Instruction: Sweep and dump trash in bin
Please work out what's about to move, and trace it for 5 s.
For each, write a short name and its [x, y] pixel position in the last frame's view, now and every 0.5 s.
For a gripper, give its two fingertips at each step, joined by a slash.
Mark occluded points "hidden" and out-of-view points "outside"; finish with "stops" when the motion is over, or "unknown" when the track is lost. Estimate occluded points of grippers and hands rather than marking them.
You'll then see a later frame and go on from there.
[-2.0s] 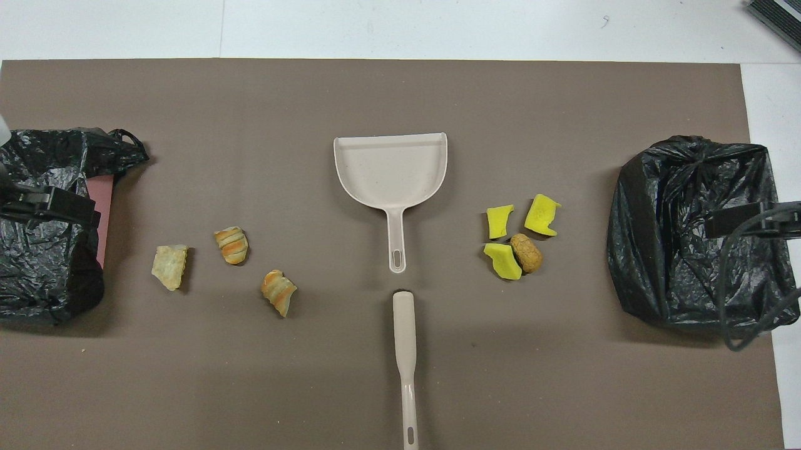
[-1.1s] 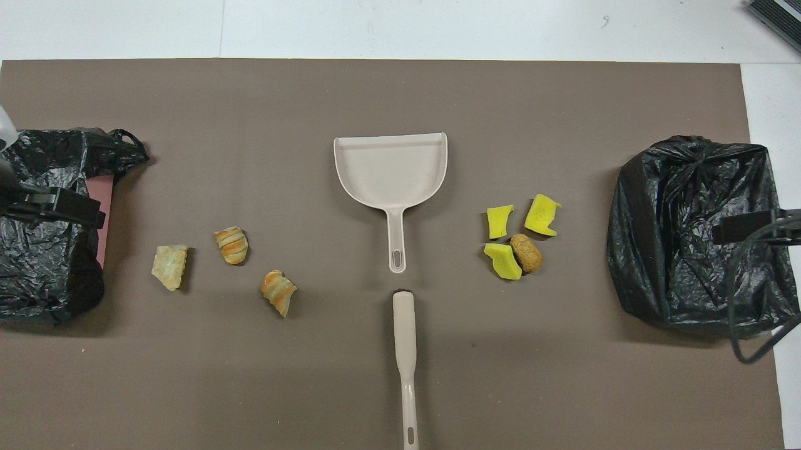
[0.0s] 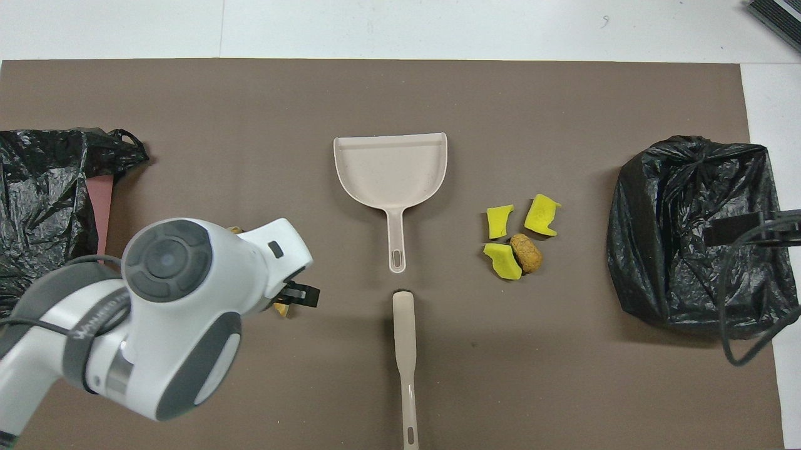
beige dustpan: [392, 181] [392, 181] [392, 181] [392, 181] [392, 181] [392, 181] [392, 181] [392, 181] [391, 180] [390, 173] [396, 207]
beige hand brush: [405, 368] [405, 368] [405, 368] [404, 369] [350, 358] [292, 324] [198, 282] [164, 276] [126, 282] [175, 285] [213, 289]
pale bread piece: hidden [169, 266] [169, 266] [169, 266] [169, 266] [169, 266] hidden hidden [176, 266] [216, 267] [247, 271]
striped croissant piece: [232, 245] [232, 245] [232, 245] [232, 245] [232, 245] [232, 245] [232, 245] [232, 245] [235, 245] [253, 242] [268, 240]
robot's left gripper: [326, 305]/[273, 296] [405, 364]/[356, 356] [432, 386]/[385, 380] [412, 386]/[395, 384] [361, 377]/[347, 378] [289, 331]/[274, 335] [207, 295]/[193, 301] [126, 296]/[112, 299] [147, 305]/[134, 306] [207, 307]/[195, 304] [224, 310]/[212, 308]
robot's right gripper: [784, 236]/[711, 236] [783, 236]/[710, 236] [784, 236]/[711, 236] [785, 237]/[712, 236] [782, 237]/[709, 237] [626, 219]/[561, 221] [462, 217]/[412, 216] [426, 235]/[380, 235] [414, 238]/[394, 239] [433, 222]/[418, 230] [474, 245]/[467, 260]

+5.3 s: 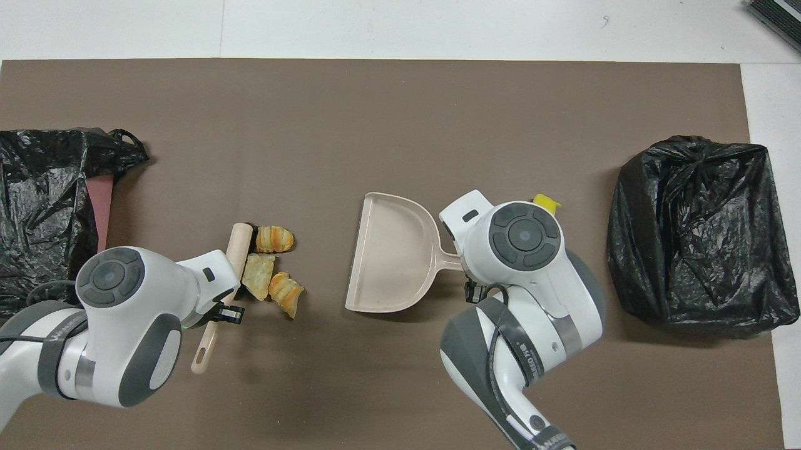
beige dustpan: [404, 255] [387, 273] [389, 275] [389, 275] [412, 265] [440, 253] [582, 243] [748, 236] [777, 255] [791, 269] [792, 269]
beige hand brush: [225, 292] [273, 308] [338, 326] [353, 328] [327, 325] [296, 323] [323, 345] [364, 373] stops
pale bread piece: [258, 275] [303, 282] [366, 281] [379, 275] [398, 265] [422, 253] [562, 243] [725, 236] [747, 257] [737, 276] [716, 285]
striped croissant piece: [274, 239] [309, 243] [368, 246] [379, 240] [404, 229] [434, 215] [574, 204] [735, 195] [763, 213] [765, 231] [735, 243]
striped croissant piece: [285, 294] [328, 301] [382, 309] [387, 307] [407, 299] [432, 290] [572, 283] [736, 278] [768, 294] [752, 290] [693, 264]
robot's left gripper: [227, 313]/[215, 310] [272, 324]/[260, 323] [357, 350]/[344, 349] [340, 337]/[327, 338] [278, 319]/[265, 321] [318, 347]/[304, 350] [371, 384]/[358, 386] [382, 378]/[352, 384] [347, 299]/[299, 311] [275, 232]/[222, 243] [180, 190]/[122, 200]
robot's right gripper: [473, 256]/[471, 272] [453, 273]/[451, 289] [455, 277]/[453, 294] [455, 278]/[453, 294] [464, 279]/[462, 295] [556, 247]/[552, 265] [730, 228]/[724, 247] outside outside outside outside

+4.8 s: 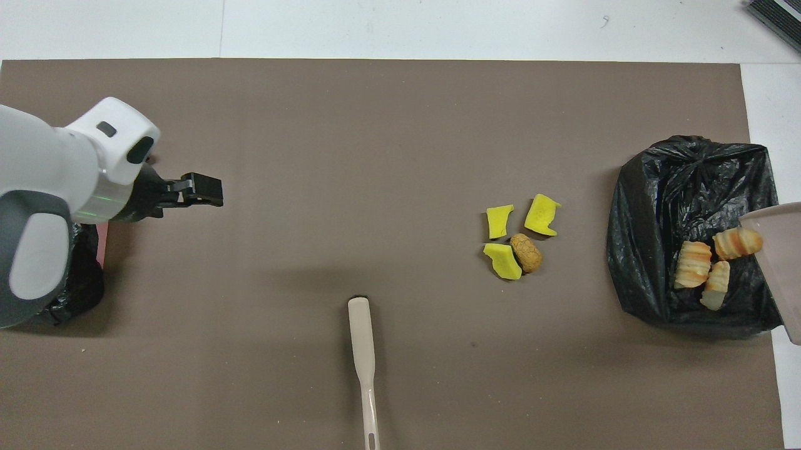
beige dustpan: [791, 269] [790, 282] [736, 283] [572, 226] [445, 185] [371, 165] [365, 160] stops
robot's left gripper: [211, 196]/[155, 207] [111, 198]/[47, 201] [115, 209]/[51, 209] [109, 218]/[43, 217] [114, 214]/[48, 213] [113, 213]/[48, 213] [114, 210]/[48, 209] [170, 198]/[109, 191] [268, 197]/[216, 186] [352, 200]/[303, 195] [393, 215]/[348, 214]
robot's right gripper: outside outside [740, 291]/[726, 313] [553, 267]/[532, 275] [436, 239]/[419, 241] [380, 217]/[364, 218] [399, 210]/[359, 213] [411, 281]/[357, 291] [397, 372]/[346, 385] [400, 390]/[354, 405] [390, 390]/[360, 399]

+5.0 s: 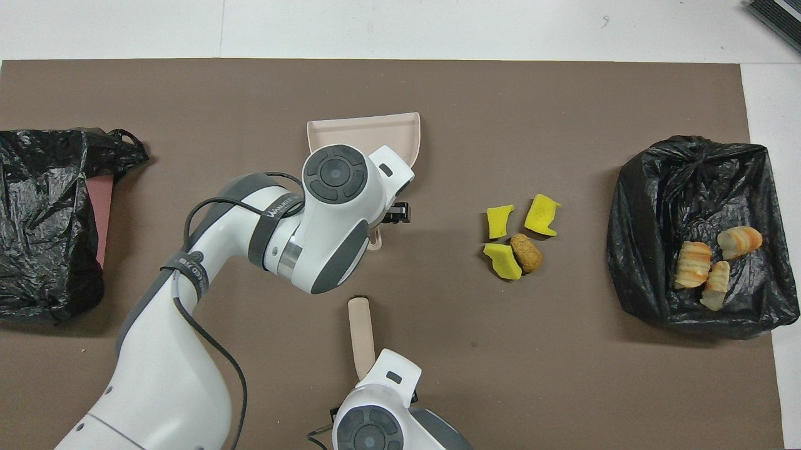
beige dustpan: [365, 160] [372, 160] [356, 154] [336, 165] [337, 210] [365, 250] [392, 265] [392, 261] [386, 238] [362, 217] [307, 191]
beige hand brush: [364, 373] [369, 373] [421, 348] [513, 305] [582, 275] [561, 283] [506, 298] [448, 310] [471, 309] [483, 343] [442, 374]
yellow-green sponge piece: [498, 221] [498, 221] [498, 221] [498, 221] [498, 221] [495, 221] [447, 235] [396, 230] [389, 210] [364, 189] [309, 157]
yellow-green sponge piece: [542, 214] [542, 214] [542, 214] [542, 214] [542, 214] [522, 218] [470, 231] [413, 238] [407, 219] [382, 198] [329, 167]
yellow-green sponge piece: [502, 260] [502, 260] [502, 260] [502, 260] [502, 260] [499, 263] [454, 278] [378, 259] [373, 240] [348, 221] [294, 194]
small brown potato: [527, 252] [527, 252] [527, 252] [527, 252] [527, 252] [520, 254] [472, 269] [401, 287] [401, 270] [378, 250] [324, 226]
robot's left gripper: [393, 215]/[347, 214] [377, 209]/[361, 209] [358, 206]/[341, 204] [300, 212]/[285, 205] [282, 241]/[273, 227] [303, 272]/[300, 256] [333, 288]/[329, 272] [338, 285]/[335, 269] [329, 266]/[325, 251] [301, 246]/[296, 230] [237, 222]/[232, 205]
robot's right gripper: [390, 390]/[360, 399] [382, 392]/[369, 396] [435, 372]/[421, 375] [544, 318]/[529, 319] [614, 288]/[600, 290] [574, 299]/[561, 302] [518, 318]/[506, 321] [459, 329]/[447, 333] [488, 334]/[474, 338] [500, 379]/[485, 381] [452, 410]/[438, 411]

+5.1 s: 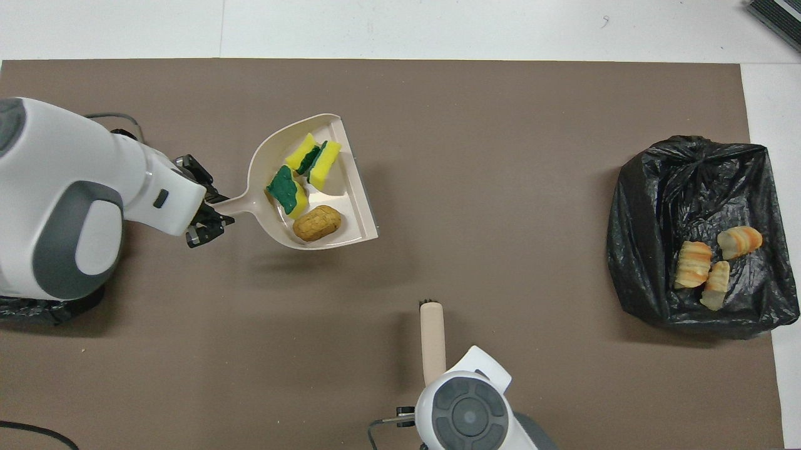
beige dustpan: [299, 188] [216, 171] [197, 172] [15, 213] [2, 217] [2, 220] hidden hidden hidden hidden hidden
beige hand brush: [436, 378] [416, 384] stops
yellow-green sponge piece: [302, 153] [219, 135] [204, 135] [9, 176] hidden hidden [5, 197] [4, 199] [2, 201] [2, 200] hidden
yellow-green sponge piece: [322, 162] [239, 145] [223, 145] [18, 187] [4, 188] [13, 204] [21, 217] [21, 217] [22, 217] [24, 217] hidden
yellow-green sponge piece: [287, 190] [204, 176] [188, 176] hidden hidden hidden hidden hidden hidden [6, 247] hidden
small brown potato: [317, 222] [231, 211] [214, 211] [9, 253] hidden [10, 260] [26, 278] stops
robot's left gripper: [224, 218]/[220, 201] [114, 205]/[112, 186] outside outside outside outside outside outside outside outside outside
robot's right gripper: [442, 411]/[428, 412] [424, 414]/[411, 415] [434, 412]/[404, 414] [450, 365]/[401, 367] [508, 286]/[456, 281] [599, 235]/[540, 231] [746, 219]/[676, 217] [789, 221]/[713, 220] outside/[739, 221] stops

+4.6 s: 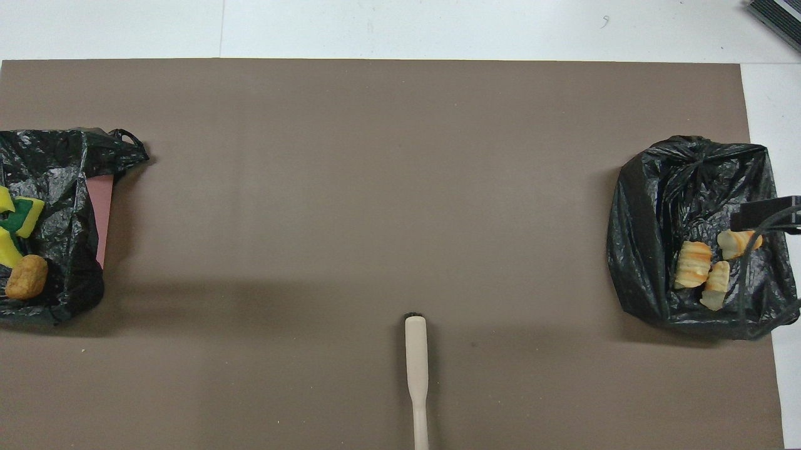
beige dustpan: hidden hidden [169, 197] [255, 202] [307, 194] [374, 185] [400, 186] [411, 195] stops
robot's left gripper: outside outside [125, 246]/[107, 232] [230, 263]/[212, 252] [317, 264]/[299, 257] [375, 241]/[358, 238] [406, 241]/[390, 241] [416, 239]/[383, 240] [335, 191]/[285, 204] [230, 174]/[175, 179] [119, 179]/[59, 179]

